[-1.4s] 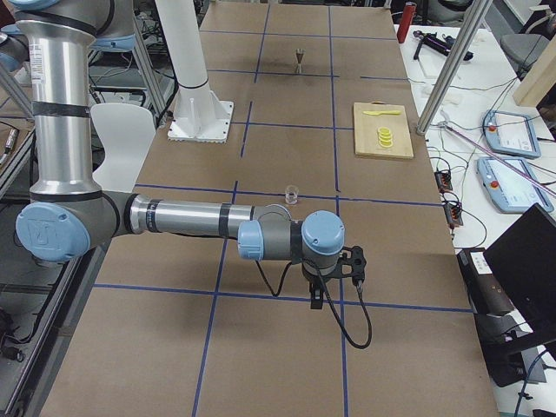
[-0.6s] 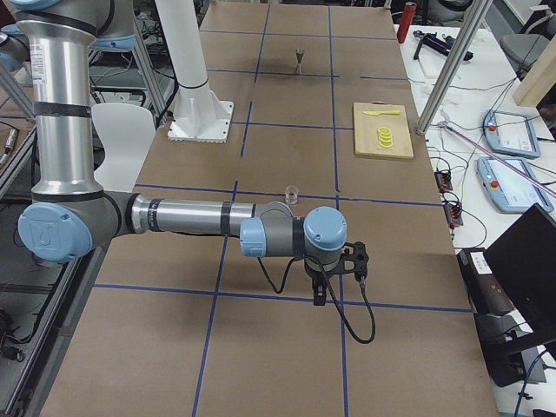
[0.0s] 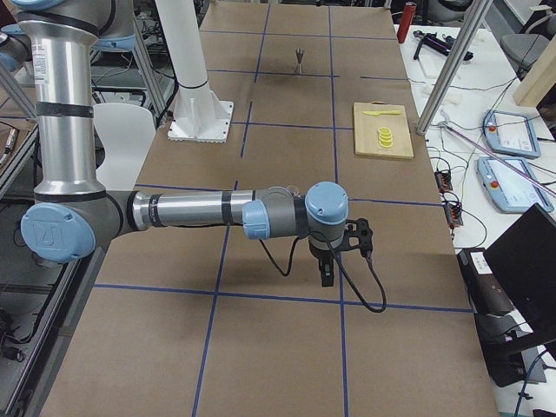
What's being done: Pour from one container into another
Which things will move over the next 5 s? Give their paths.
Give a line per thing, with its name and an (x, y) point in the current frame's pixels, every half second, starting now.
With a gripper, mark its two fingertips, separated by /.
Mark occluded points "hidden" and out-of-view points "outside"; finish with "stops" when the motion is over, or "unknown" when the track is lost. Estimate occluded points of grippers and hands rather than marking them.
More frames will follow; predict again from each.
robot's left gripper: (319, 6)/(316, 13) (303, 22)/(302, 29) (289, 44)/(289, 51) (285, 53)/(286, 61) (289, 55)/(292, 64) (294, 58)/(297, 68) (298, 62)/(300, 72) (299, 62)/(302, 72) stops
robot's right gripper: (323, 248)/(326, 279) (321, 244)/(324, 275) (324, 199)/(323, 226) (309, 170)/(308, 194) (295, 157)/(292, 180) (284, 150)/(280, 173) stops

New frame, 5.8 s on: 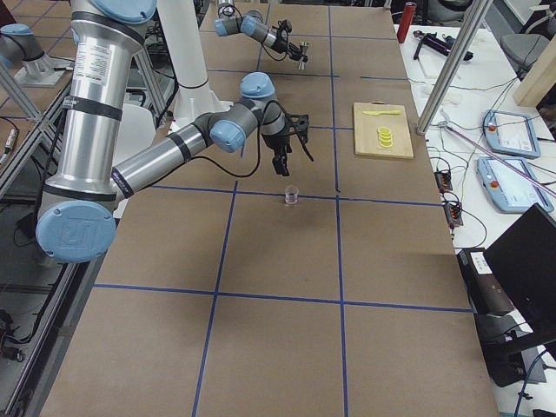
robot's right gripper: (289, 154)/(286, 175) (292, 155)/(292, 177) (286, 160)/(287, 179) (288, 175)/(288, 194) (288, 182)/(289, 200) (287, 183)/(288, 200) (287, 184)/(289, 201) (288, 187)/(290, 203) (290, 187)/(292, 203) (296, 185)/(298, 201) (296, 188)/(299, 203)

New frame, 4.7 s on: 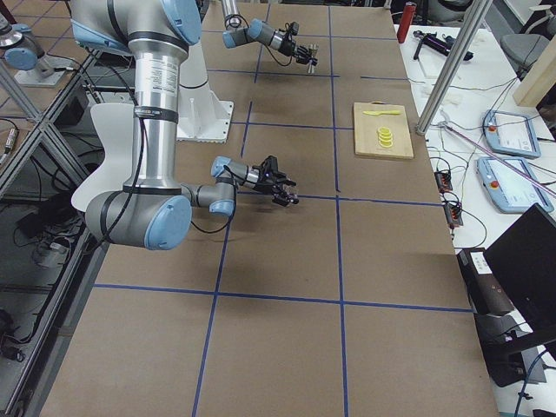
small clear glass cup: (291, 195) (291, 195) (291, 195) (291, 195) (291, 195) (292, 195) (295, 187) (302, 172) (310, 156) (316, 133) (317, 121)
metal jigger: (312, 59) (312, 59) (312, 59) (312, 59) (312, 59) (312, 59) (312, 63) (310, 71) (309, 78) (303, 88) (302, 94)
robot's left gripper: (316, 66)/(315, 68) (316, 66)/(315, 68) (316, 66)/(315, 68) (316, 66)/(315, 68) (316, 65)/(316, 68) (316, 65)/(316, 67) (316, 65)/(316, 67) (316, 68)/(315, 71) (314, 84)/(313, 86) (306, 97)/(304, 100) (306, 98)/(303, 101)
robot's right gripper: (296, 186)/(299, 202) (296, 188)/(299, 204) (296, 188)/(299, 203) (296, 188)/(298, 204) (294, 188)/(297, 204) (295, 192)/(297, 202) (296, 188)/(298, 197) (300, 171)/(303, 180) (311, 154)/(316, 160) (318, 130)/(324, 134) (318, 124)/(325, 128)

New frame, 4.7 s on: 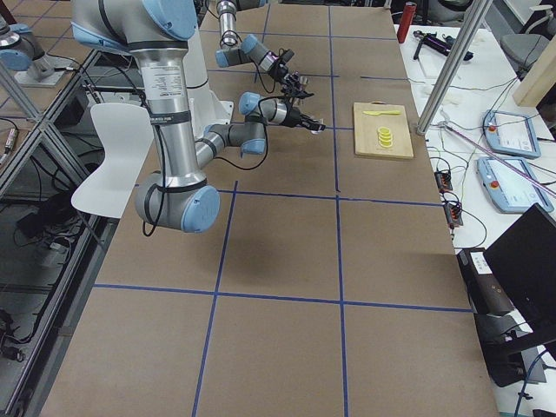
small clear glass cup: (318, 126) (317, 117) (315, 108) (315, 102) (316, 99) (317, 96) (317, 93) (316, 92) (315, 91) stops
metal jigger: (302, 91) (302, 96) (301, 102) (301, 105) stops
robot's left gripper: (305, 99)/(303, 101) (306, 98)/(303, 101) (305, 106)/(302, 109) (306, 112)/(303, 115) stops
robot's right gripper: (318, 125)/(325, 129) (317, 122)/(324, 126) (315, 109)/(322, 113) (314, 102)/(322, 103) (316, 99)/(324, 98) (318, 99)/(326, 96) (317, 97)/(326, 93) (316, 95)/(325, 91) (315, 95)/(323, 90) (313, 94)/(320, 87) (313, 94)/(319, 86)

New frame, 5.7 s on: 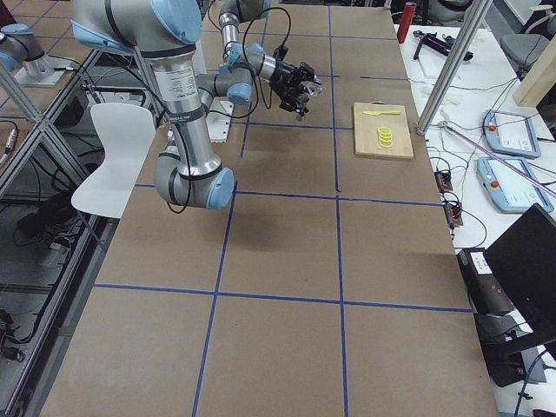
small clear glass cup: (313, 88) (314, 87) (315, 86) (315, 85) (316, 82) (317, 80) (318, 78) (319, 77) (320, 86) (321, 95) (320, 108)
metal jigger: (301, 107) (301, 107) (301, 107) (301, 107) (301, 107) (301, 107) (301, 107) (302, 105) (305, 96) (308, 87) (313, 75)
robot's left gripper: (306, 116)/(303, 119) (306, 116)/(303, 119) (306, 116)/(303, 119) (306, 117)/(303, 120) (306, 117)/(303, 120) (306, 116)/(303, 119) (306, 116)/(303, 118) (307, 114)/(304, 117) (309, 108)/(306, 110) (311, 94)/(308, 97) (320, 79)/(317, 82)
robot's right gripper: (315, 93)/(321, 85) (317, 93)/(323, 84) (318, 92)/(324, 83) (318, 91)/(324, 81) (318, 86)/(324, 77) (318, 83)/(324, 75) (321, 82)/(326, 76) (322, 79)/(326, 78) (326, 80)/(330, 84) (328, 91)/(330, 98) (323, 121)/(323, 130)

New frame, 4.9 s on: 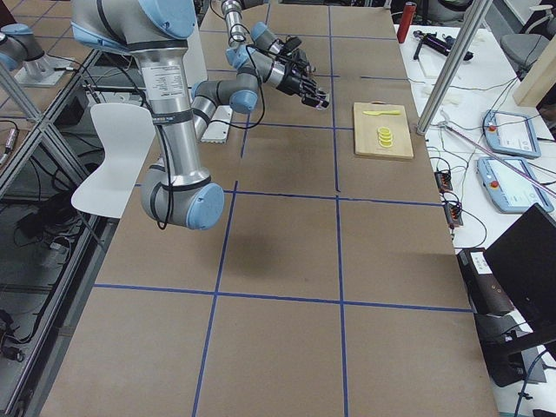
small clear glass cup: (321, 101) (318, 124) (316, 142) (315, 158) (314, 171) (313, 172) (311, 172) stops
metal jigger: (310, 80) (320, 64) (323, 51) (322, 42) (321, 34) (316, 42) (311, 50) (307, 57) (306, 60) stops
robot's left gripper: (317, 83)/(314, 86) (326, 69)/(324, 72) (328, 57)/(327, 60) (324, 45)/(324, 47) (324, 41)/(324, 43) (315, 52)/(315, 54) (311, 60)/(311, 63) (310, 62)/(310, 65) stops
robot's right gripper: (324, 111)/(325, 119) (324, 130)/(322, 139) (322, 147)/(320, 158) (322, 165)/(321, 175) (321, 169)/(320, 179) (320, 172)/(319, 182) (317, 171)/(317, 181) stops

